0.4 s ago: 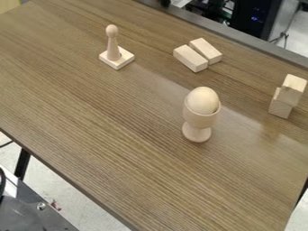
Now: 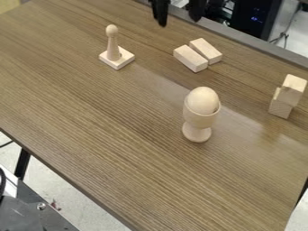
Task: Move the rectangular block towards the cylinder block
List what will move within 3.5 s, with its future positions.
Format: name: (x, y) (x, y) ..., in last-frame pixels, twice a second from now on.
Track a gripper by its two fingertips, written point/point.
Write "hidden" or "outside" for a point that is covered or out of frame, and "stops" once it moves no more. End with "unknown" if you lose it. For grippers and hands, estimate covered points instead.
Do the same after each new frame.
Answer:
rectangular wooden block: (191, 58) (191, 58) (191, 58) (191, 58) (191, 58) (180, 68) (166, 85) (163, 89)
black robot gripper: (163, 27)/(196, 21) (167, 39)/(198, 33) (171, 52)/(199, 45) (171, 62)/(198, 55) (171, 65)/(198, 57) (158, 74)/(186, 67) (140, 91)/(171, 85) (137, 94)/(168, 88)

